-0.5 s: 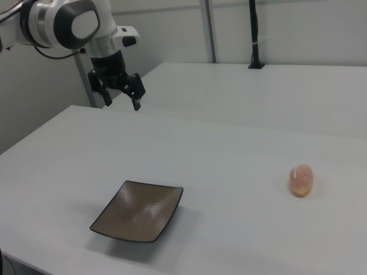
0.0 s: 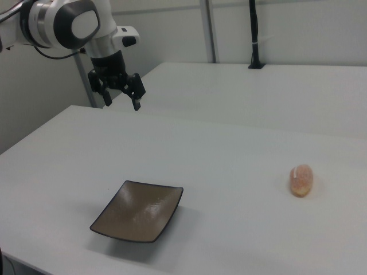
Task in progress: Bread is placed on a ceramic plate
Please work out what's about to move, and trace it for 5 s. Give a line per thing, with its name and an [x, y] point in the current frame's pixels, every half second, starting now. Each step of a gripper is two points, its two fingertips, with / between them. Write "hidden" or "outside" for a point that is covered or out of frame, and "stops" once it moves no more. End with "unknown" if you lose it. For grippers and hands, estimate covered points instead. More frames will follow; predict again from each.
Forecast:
oval bread roll: [301, 180] [301, 180] [301, 180] [301, 180] [301, 180] [301, 180] [301, 180] [301, 180] [300, 180] [298, 180] [293, 174]
gripper: [138, 109]/[112, 105] [138, 109]/[112, 105] [139, 113]/[114, 109] [153, 116]/[126, 112] [193, 106]/[165, 104] [243, 107]/[216, 106] [280, 118]/[253, 116] [303, 140]/[276, 137] [307, 166]/[280, 163] [311, 177]/[284, 175] [306, 179]/[292, 179]

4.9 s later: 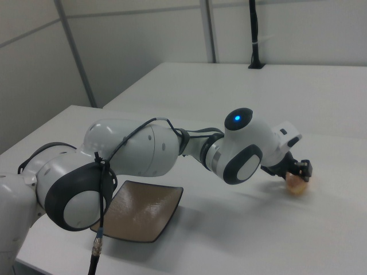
oval bread roll: [296, 180] [284, 160] [272, 141] [251, 125] [201, 122] [161, 141] [135, 162] [136, 181] [138, 199] [138, 208] [137, 211]
gripper: [308, 179]/[288, 179] [305, 176]/[296, 176] [300, 147]/[291, 147] [257, 125]/[249, 125] [205, 124]/[196, 123] [157, 140]/[148, 138] [137, 172]/[127, 169] [142, 194]/[132, 191] [145, 209]/[135, 207] [151, 205]/[127, 200] [149, 173]/[122, 168]

